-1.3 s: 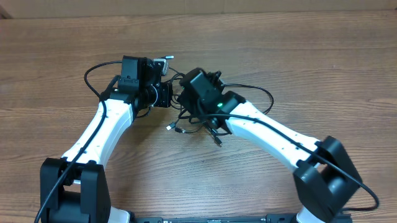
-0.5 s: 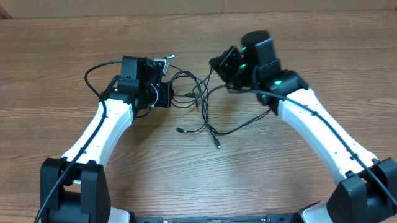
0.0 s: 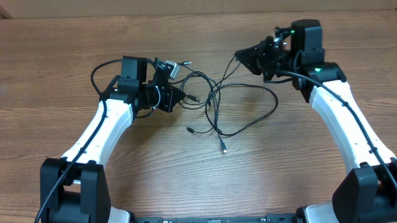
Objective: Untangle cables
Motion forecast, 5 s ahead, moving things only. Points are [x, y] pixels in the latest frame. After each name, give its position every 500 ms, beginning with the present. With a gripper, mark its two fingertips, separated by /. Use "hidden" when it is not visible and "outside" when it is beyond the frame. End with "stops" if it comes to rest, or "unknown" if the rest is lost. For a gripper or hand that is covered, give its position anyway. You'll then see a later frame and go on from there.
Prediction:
tangled black cables: [215, 100] [214, 99] [213, 99] [212, 98] [212, 101] [212, 102] [211, 104] [211, 106] stops
robot's left gripper: [184, 95]/[184, 95] [197, 99]/[197, 99] [194, 98]/[194, 98] [171, 93]/[171, 93] [168, 92]/[168, 92] [166, 92]/[167, 92] [166, 92]/[166, 92] [166, 92]/[167, 92] [182, 95]/[182, 95] stops
robot's right gripper: [237, 56]/[237, 56] [221, 59]/[221, 59] [209, 46]/[209, 46] [232, 72]/[232, 72] [256, 100]/[256, 100] [257, 102]/[257, 102] [242, 108]/[242, 108] [244, 107]/[259, 106] [241, 100]/[260, 102] [214, 98]/[230, 98] [192, 93]/[201, 95]

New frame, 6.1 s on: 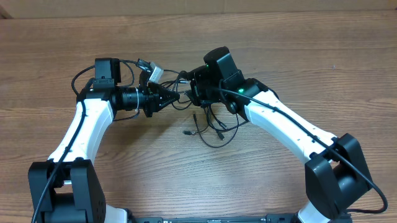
tangled black cables: [212, 107] [212, 107] [212, 107] [212, 107] [211, 105] [210, 101] [210, 104] [211, 108] [212, 109] [218, 121] [220, 129]
robot's left gripper: [179, 96]/[179, 96] [179, 96]/[179, 96] [178, 96]/[178, 96] [178, 95]/[178, 96] [179, 95]/[179, 95] [179, 95]/[179, 95] [177, 95]/[177, 95] [170, 92]/[170, 92] [169, 91]/[170, 91] [184, 116]/[185, 116] [188, 112]/[189, 112]
robot's right gripper: [183, 77]/[188, 91] [189, 74]/[191, 85] [194, 81]/[197, 91] [187, 81]/[191, 91] [177, 76]/[182, 88] [178, 72]/[182, 83] [186, 95]/[186, 95] [206, 101]/[207, 102] [205, 103]/[213, 104] [216, 130]/[220, 129] [212, 128]/[217, 126]

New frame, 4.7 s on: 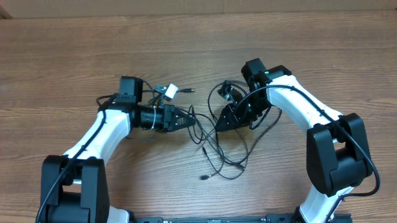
robot's left gripper: [194, 121]/[195, 121] [184, 104]/[185, 104] [175, 101]/[177, 101] [168, 108]/[177, 109] [169, 115]/[178, 117] [152, 117]/[159, 116] [151, 119]/[156, 119] [159, 129]/[162, 129] [157, 117]/[159, 117] [155, 124]/[157, 124] [159, 129]/[160, 129]
robot's right gripper: [218, 129]/[222, 128] [202, 122]/[207, 120] [187, 117]/[195, 114] [193, 124]/[202, 121] [192, 126]/[204, 123] [190, 126]/[204, 127] [183, 140]/[192, 143] [181, 137]/[190, 141] [177, 135]/[186, 138] [172, 133]/[181, 136] [169, 132]/[179, 134]

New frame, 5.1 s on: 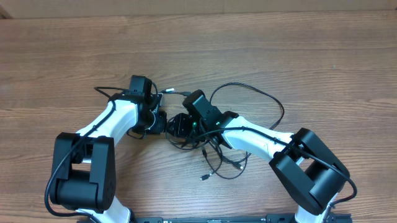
robot's left gripper: [161, 129]/[162, 129] [159, 134]/[159, 134] [148, 113]/[149, 113] [159, 117]/[159, 117] [168, 123]/[168, 123] [174, 129]/[174, 129] [175, 129]/[175, 129] [175, 129]/[175, 129] [168, 120]/[170, 120] [165, 123]/[173, 123] [162, 125]/[167, 125]
robot's right gripper: [169, 130]/[179, 133] [172, 131]/[182, 134] [176, 132]/[186, 135] [173, 130]/[183, 133] [174, 129]/[184, 132] [175, 129]/[183, 132] [179, 130]/[183, 131] stops

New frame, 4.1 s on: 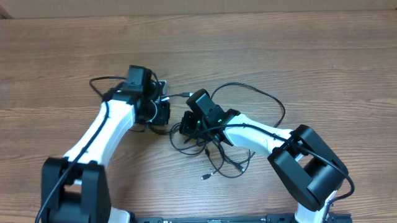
robot's left gripper: [165, 117]/[168, 117] [165, 123]/[174, 124] [159, 122]/[165, 123] [161, 129]/[165, 129] [170, 137]/[170, 137] [174, 140]/[174, 140] [172, 137]/[172, 137] [168, 123]/[169, 123] [168, 127]/[169, 127] [170, 132]/[171, 132] [172, 133]/[172, 133]
robot's right gripper: [182, 130]/[182, 130] [179, 131]/[186, 133] [179, 132]/[186, 135] [176, 136]/[183, 138] [177, 136]/[184, 138] [177, 133]/[185, 136] [178, 130]/[185, 132] [176, 126]/[185, 129] [176, 125]/[185, 128] [176, 125]/[185, 128] [180, 128]/[185, 130]

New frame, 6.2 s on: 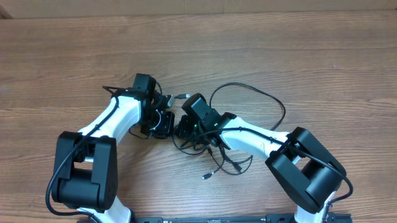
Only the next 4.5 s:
robot's left gripper: [173, 133]/[174, 133] [176, 133]/[177, 133] [174, 130]/[175, 130] [171, 130]/[175, 130] [170, 126]/[175, 126] [172, 137]/[172, 137] [177, 140]/[177, 140] [177, 139]/[178, 138] [174, 137]/[179, 135] [175, 131]/[180, 128]
robot's right gripper: [177, 133]/[182, 135] [180, 133]/[180, 133] [179, 133]/[179, 133] [182, 131]/[182, 131] [182, 131]/[187, 133] [180, 132]/[188, 134] [181, 135]/[189, 137] [185, 136]/[185, 136] stops

